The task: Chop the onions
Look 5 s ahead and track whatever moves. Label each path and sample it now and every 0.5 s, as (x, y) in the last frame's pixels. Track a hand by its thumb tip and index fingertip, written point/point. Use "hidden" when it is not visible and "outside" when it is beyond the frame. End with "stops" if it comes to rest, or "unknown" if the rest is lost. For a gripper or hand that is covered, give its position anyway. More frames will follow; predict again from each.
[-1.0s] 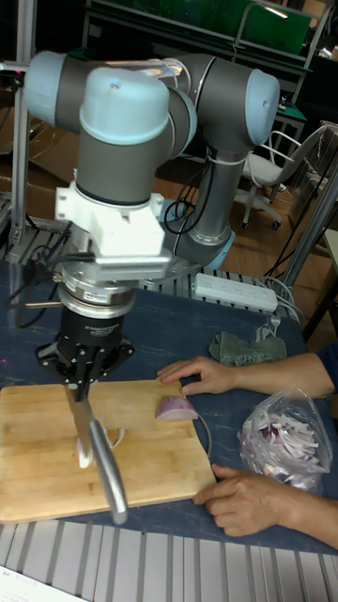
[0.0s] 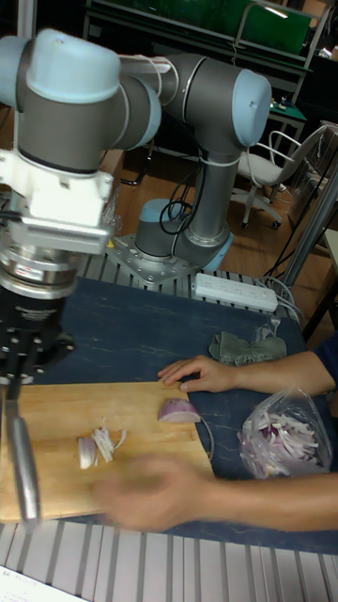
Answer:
small red onion chunk: (87, 453) (87, 453) (87, 453) hidden hidden hidden hidden hidden (282, 434) stops
thin onion slices: (106, 443) (104, 443) (104, 443) hidden hidden hidden hidden hidden (289, 427) stops
human hand (nearer, clearing the onion) on the right: (129, 463)/(95, 488) (124, 449)/(105, 461) (121, 437)/(113, 439) (121, 432)/(113, 437) (121, 427)/(113, 436) (179, 413)/(169, 423) (244, 396)/(230, 406) (195, 396)/(178, 408) (146, 397)/(126, 411) (130, 406)/(111, 420) (135, 423)/(123, 432)

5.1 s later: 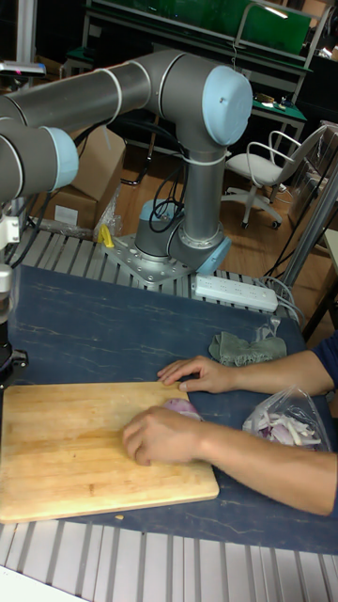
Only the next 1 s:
human hand (nearer, clearing the onion) on the right: (136, 426)/(125, 435) (197, 411)/(186, 418) (257, 396)/(246, 401)

